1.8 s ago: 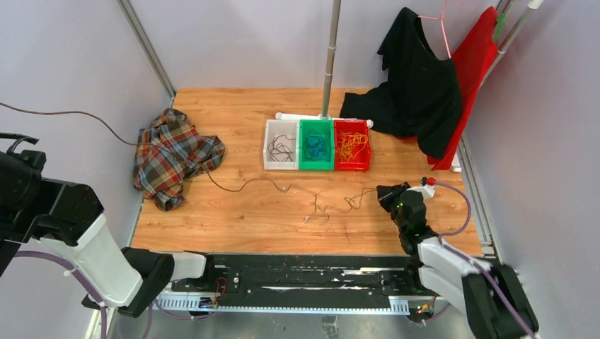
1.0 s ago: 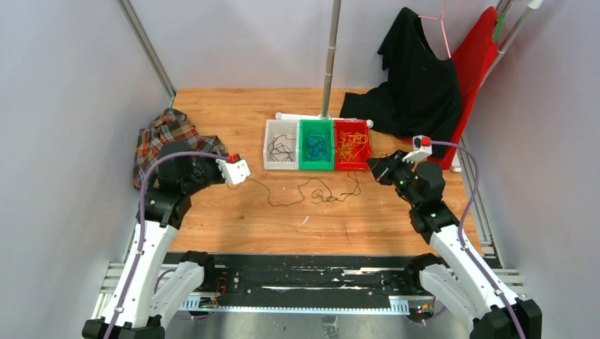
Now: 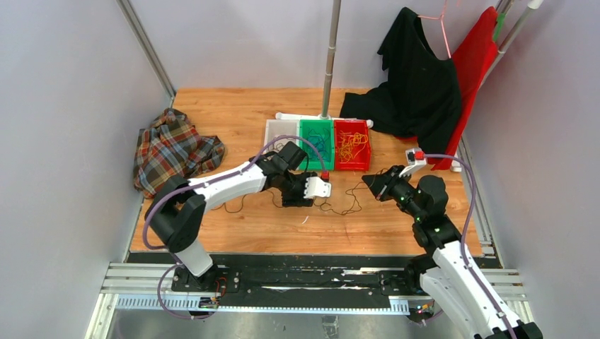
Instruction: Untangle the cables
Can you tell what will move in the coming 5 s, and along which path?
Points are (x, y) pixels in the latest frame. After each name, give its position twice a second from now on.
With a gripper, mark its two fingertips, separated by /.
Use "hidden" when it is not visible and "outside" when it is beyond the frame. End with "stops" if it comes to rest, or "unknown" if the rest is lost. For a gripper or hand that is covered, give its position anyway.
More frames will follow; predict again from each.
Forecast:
long thin brown cable: (279, 200) (281, 193) (284, 142) (268, 133) (198, 111) (144, 84) (227, 87) (265, 93) (280, 101) (279, 110) (279, 100)
short thin dark cable: (345, 199) (348, 200) (371, 178) (391, 182) (401, 188) (398, 193) (390, 189) stops
robot's left gripper: (304, 191)/(302, 206) (293, 194)/(293, 194) (228, 120)/(228, 120) (157, 86)/(157, 86) (120, 68)/(120, 68) (71, 80)/(72, 80) (196, 62)/(196, 62) (259, 81)/(260, 81) (272, 78)/(272, 78) (284, 85)/(284, 85) (281, 65)/(282, 65)
robot's right gripper: (364, 176)/(364, 176) (369, 179)/(369, 179) (388, 186)/(388, 186) (410, 191)/(410, 191) (423, 194)/(423, 194) (426, 199)/(426, 199) (405, 184)/(405, 185) stops

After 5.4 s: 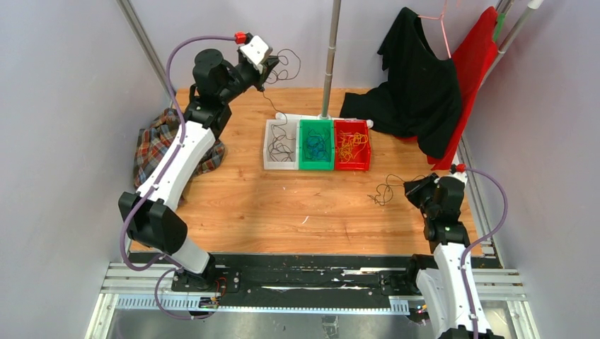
long thin brown cable: (281, 95) (283, 124) (284, 140) stops
short thin dark cable: (389, 190) (390, 189) (391, 188) (381, 178) (342, 151) (291, 124) (279, 135) (280, 141) (285, 141) stops
robot's left gripper: (278, 59)/(279, 59) (287, 104)/(287, 104) (281, 139)/(281, 139) (277, 144)/(281, 152) (268, 108)/(283, 132) (212, 117)/(237, 135) (207, 126)/(234, 141) (208, 128)/(234, 143) (216, 141)/(239, 156) (212, 155)/(237, 164) (220, 167)/(244, 173)
robot's right gripper: (406, 183)/(406, 183) (408, 183)/(408, 183) (407, 182)/(407, 182) (400, 168)/(400, 168) (365, 133)/(365, 133) (296, 104)/(296, 104) (286, 121)/(286, 121) (282, 138)/(295, 132) (280, 134)/(294, 126) (325, 138)/(346, 133) (426, 174)/(444, 186)

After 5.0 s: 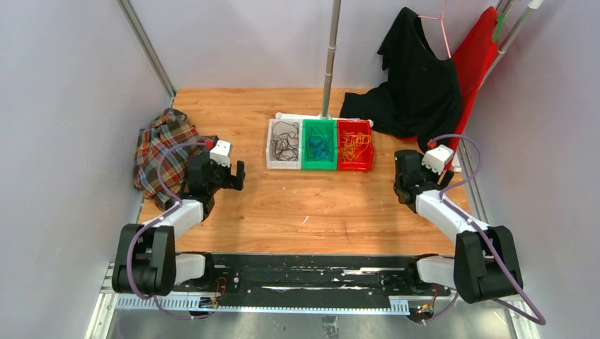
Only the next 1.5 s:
robot's left gripper: (221, 167)/(244, 173) (214, 164)/(239, 169) (209, 160)/(235, 163) (208, 161)/(234, 163)
robot's right gripper: (427, 175)/(445, 186) (431, 181)/(449, 193) (411, 171)/(432, 177) (403, 173)/(424, 175)

